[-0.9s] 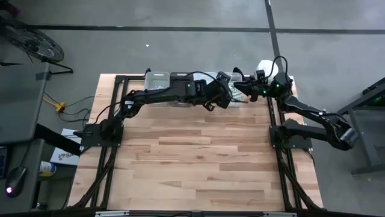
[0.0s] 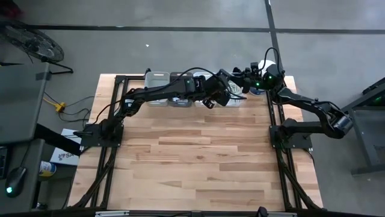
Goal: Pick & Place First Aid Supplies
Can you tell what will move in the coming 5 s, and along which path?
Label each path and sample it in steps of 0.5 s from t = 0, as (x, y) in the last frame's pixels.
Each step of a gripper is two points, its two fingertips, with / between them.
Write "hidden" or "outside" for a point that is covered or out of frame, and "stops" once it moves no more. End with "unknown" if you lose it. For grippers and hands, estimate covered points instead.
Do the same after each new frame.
robot's left gripper: (224, 86)/(224, 86) (226, 86)/(226, 86) (226, 87)/(225, 89) (210, 80)/(208, 85) (208, 65)/(207, 69) (214, 46)/(214, 51) (211, 56)/(212, 60) (186, 76)/(188, 80) (157, 91)/(160, 94) (146, 97)/(148, 100) (151, 107)/(153, 110)
robot's right gripper: (228, 76)/(228, 75) (228, 74)/(228, 74) (228, 73)/(228, 73) (229, 71)/(229, 71) (228, 71)/(228, 71) (226, 78)/(226, 78) (225, 80)/(225, 80) (224, 81)/(224, 81) (225, 79)/(228, 77) (228, 66)/(231, 62) (244, 74)/(245, 68)

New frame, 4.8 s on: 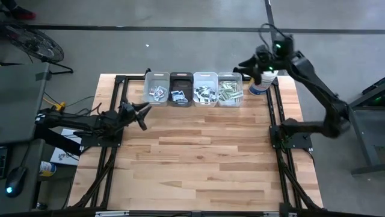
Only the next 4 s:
robot's right gripper: (236, 69)/(237, 65) (252, 89)/(251, 83) (259, 99)/(257, 93) (260, 106)/(258, 100) (252, 113)/(251, 107) (242, 118)/(242, 112) (241, 123)/(241, 117) stops

